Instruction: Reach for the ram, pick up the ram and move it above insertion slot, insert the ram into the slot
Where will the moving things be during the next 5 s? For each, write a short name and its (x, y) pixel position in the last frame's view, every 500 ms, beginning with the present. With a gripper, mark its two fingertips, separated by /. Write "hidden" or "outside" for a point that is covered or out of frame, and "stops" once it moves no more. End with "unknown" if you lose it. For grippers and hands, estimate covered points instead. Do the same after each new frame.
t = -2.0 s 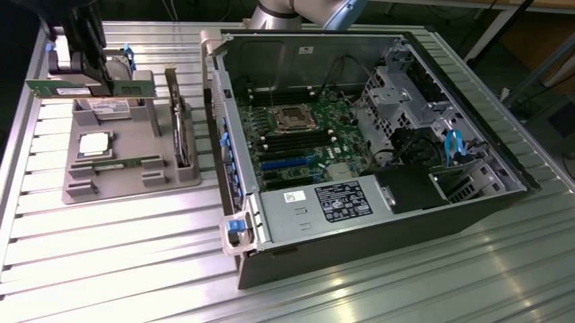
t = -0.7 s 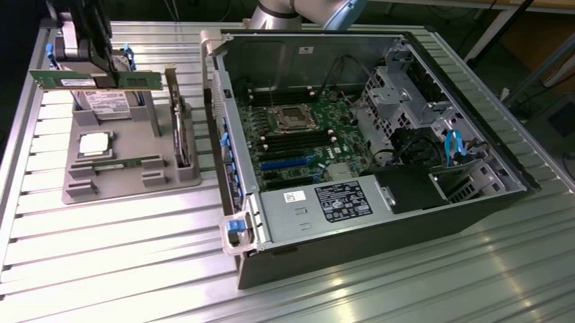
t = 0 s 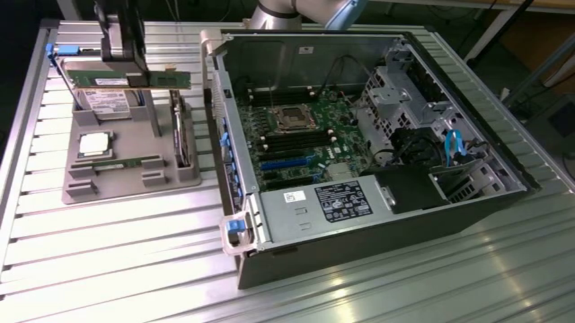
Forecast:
green RAM stick: (128, 80) (155, 79) (177, 79) (201, 78) (220, 77) (246, 76) (261, 76) (274, 75) (289, 75) (303, 74) (318, 73)
black robot gripper: (138, 84)/(139, 78) (164, 83)/(164, 77) (186, 83)/(186, 77) (210, 82)/(210, 76) (229, 82)/(229, 75) (255, 80)/(255, 75) (270, 79)/(270, 74) (283, 79)/(282, 73) (298, 78)/(297, 73) (312, 77)/(312, 72) (327, 76)/(326, 71)

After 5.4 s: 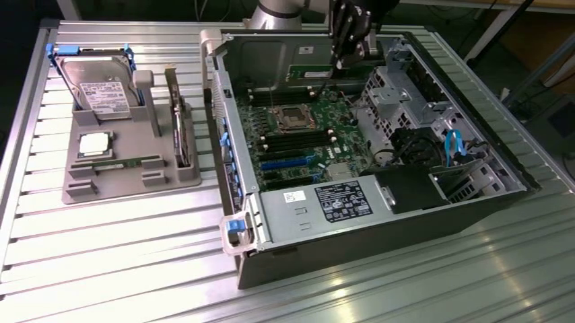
green RAM stick: (330, 73) (333, 72) (335, 70) (334, 68) (333, 66) (331, 65) (330, 64) (329, 62) stops
black robot gripper: (339, 75)/(338, 71) (342, 74)/(341, 70) (343, 73)/(342, 68) (341, 71)/(340, 66) (340, 69)/(339, 64) (339, 69)/(338, 63) (338, 68)/(337, 62) (336, 66)/(335, 60) stops

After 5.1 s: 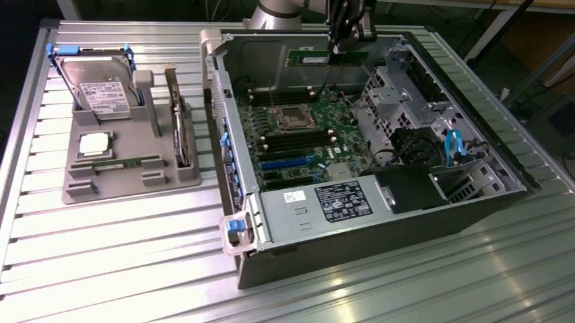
green RAM stick: (327, 58) (327, 59) (327, 59) (327, 59) (325, 65) (323, 75) (321, 79) (319, 83) (317, 88) (315, 92) (311, 94)
black robot gripper: (334, 63)/(333, 57) (334, 63)/(333, 57) (334, 63)/(333, 57) (334, 63)/(333, 57) (332, 68)/(331, 63) (329, 78)/(328, 74) (328, 81)/(327, 77) (327, 85)/(326, 81) (325, 90)/(324, 86) (323, 95)/(323, 91) (318, 97)/(317, 93)

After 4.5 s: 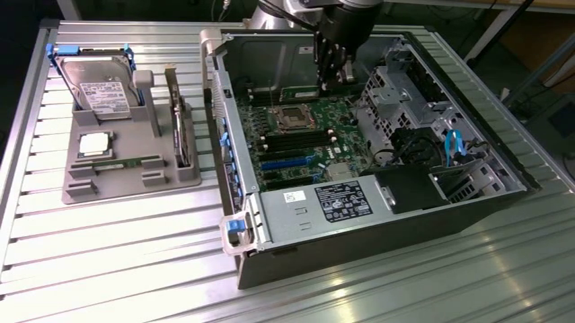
green RAM stick: (315, 92) (311, 94) (308, 97) (306, 103) (304, 108) (304, 112) (304, 116) (303, 119) (303, 123) (302, 126) (302, 128)
black robot gripper: (323, 95)/(323, 91) (318, 97)/(317, 93) (315, 100)/(314, 95) (313, 105)/(312, 101) (312, 111)/(311, 107) (310, 114)/(310, 110) (310, 118)/(309, 113) (310, 121)/(310, 117) (311, 124)/(310, 120) (310, 127)/(309, 123) (310, 129)/(309, 125)

